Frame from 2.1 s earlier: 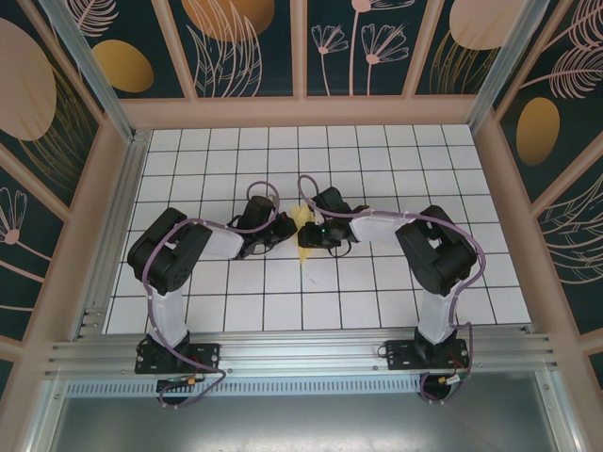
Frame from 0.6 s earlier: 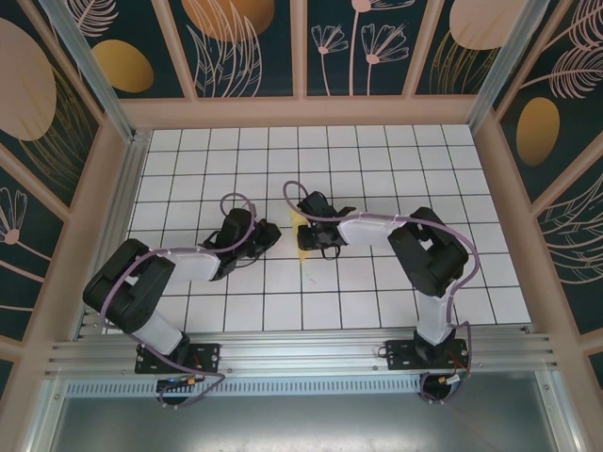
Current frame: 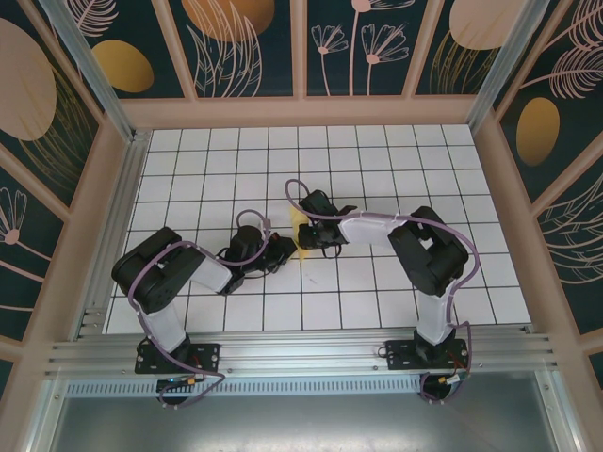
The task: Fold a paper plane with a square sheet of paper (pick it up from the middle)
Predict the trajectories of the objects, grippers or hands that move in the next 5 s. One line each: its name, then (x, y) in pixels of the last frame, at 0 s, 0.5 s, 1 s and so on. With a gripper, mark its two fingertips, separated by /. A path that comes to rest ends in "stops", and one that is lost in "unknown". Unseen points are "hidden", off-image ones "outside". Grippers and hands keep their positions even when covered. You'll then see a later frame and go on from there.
robot's left gripper: (299, 247)/(299, 247) (296, 257)/(296, 256) (300, 251)/(300, 251) (299, 255)/(300, 255) (300, 256)/(300, 255) (301, 259)/(301, 259) (294, 261)/(294, 261) (281, 238)/(281, 238) (286, 223)/(289, 221) stops

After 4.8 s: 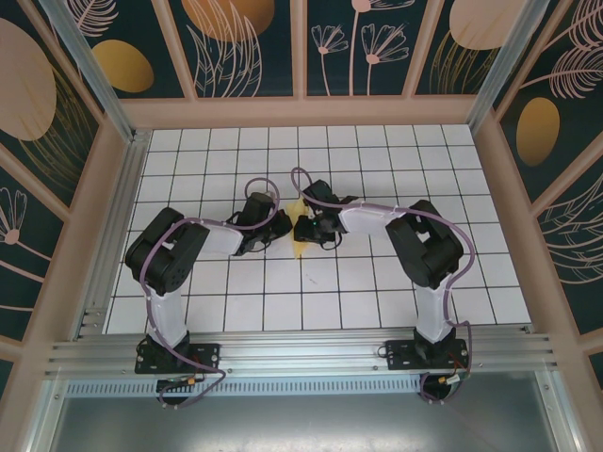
robot's left gripper: (289, 223)/(289, 223) (288, 223)/(288, 223) (288, 223)/(288, 223) (279, 212)/(281, 211) (296, 242)/(296, 242) (300, 245)/(300, 245) (300, 250)/(300, 250) stops
robot's right gripper: (299, 238)/(307, 239) (301, 229)/(304, 230) (300, 235)/(301, 235) (301, 235)/(302, 235) (301, 235)/(301, 235) (301, 235)/(301, 235) (301, 235)/(301, 235) (301, 234)/(302, 234) (301, 230)/(301, 231) (308, 210)/(309, 211) (313, 197)/(315, 198)

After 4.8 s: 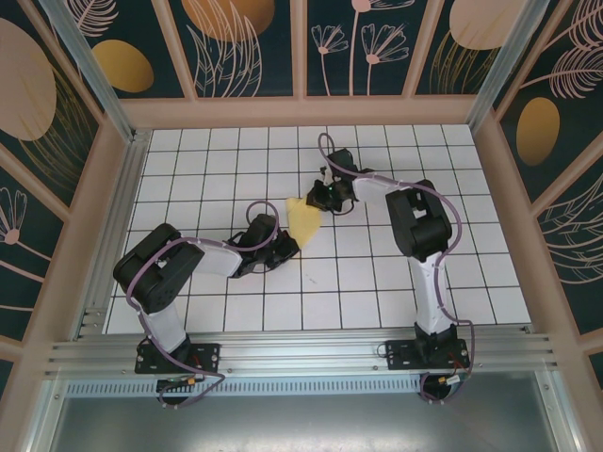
yellow folded paper: (302, 220) (302, 221) (302, 222) (302, 223) (302, 223) (302, 224) (302, 224) (302, 224) (301, 224) (300, 224) (335, 209)
robot's left gripper: (297, 250)/(297, 250) (296, 252)/(296, 252) (296, 253)/(296, 252) (296, 253)/(296, 253) (295, 254)/(295, 254) (291, 251)/(295, 249) (279, 243)/(286, 239) (276, 251)/(284, 245) (275, 248)/(284, 242) (272, 241)/(281, 233) (240, 235)/(257, 221)
robot's right gripper: (308, 204)/(310, 205) (296, 208)/(297, 209) (294, 226)/(295, 227) (298, 206)/(300, 207) (307, 187)/(309, 187) (318, 185)/(326, 187) (309, 214)/(318, 217) (300, 217)/(307, 220) (296, 217)/(302, 220) (296, 221)/(296, 221) (328, 196)/(328, 196)

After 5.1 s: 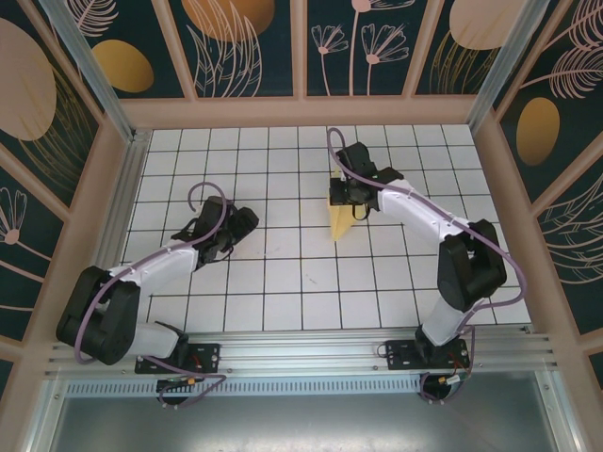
yellow folded paper: (344, 205) (351, 211) (333, 222) (316, 231) (314, 233) (314, 233) (308, 228) (298, 212) (292, 205) (287, 201) (285, 207)
robot's left gripper: (234, 234)/(252, 219) (200, 225)/(218, 206) (173, 200)/(191, 179) (176, 198)/(194, 177) (194, 231)/(212, 210) (206, 241)/(223, 221) (231, 251)/(247, 233) (268, 246)/(281, 233) (275, 227)/(285, 218) (279, 217)/(283, 214) (278, 215)/(278, 215)
robot's right gripper: (339, 193)/(339, 193) (347, 206)/(347, 206) (311, 231)/(313, 229) (270, 242)/(282, 235) (318, 207)/(333, 207) (315, 218)/(327, 219) (312, 215)/(312, 215) (305, 195)/(305, 195) (300, 188)/(300, 188) (296, 184)/(296, 184) (298, 184)/(301, 195)

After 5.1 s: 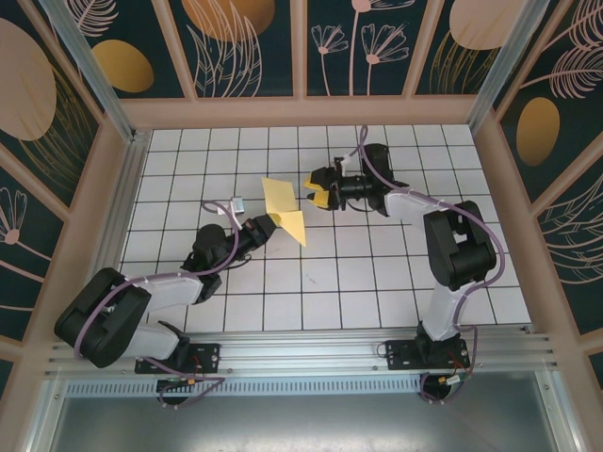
yellow folded paper: (285, 208) (283, 238) stops
robot's left gripper: (278, 218)/(278, 218) (276, 248)/(276, 248) (272, 254)/(272, 254) (274, 252)/(274, 252) (274, 249)/(278, 246) (270, 243)/(271, 242) (269, 244)/(270, 244) (270, 245)/(270, 245) (274, 243)/(278, 241) stops
robot's right gripper: (303, 185)/(307, 197) (311, 214)/(320, 220) (294, 242)/(297, 242) (291, 246)/(292, 246) (294, 247)/(294, 247) (293, 247)/(294, 247) (287, 236)/(290, 236) (292, 246)/(293, 247) stops

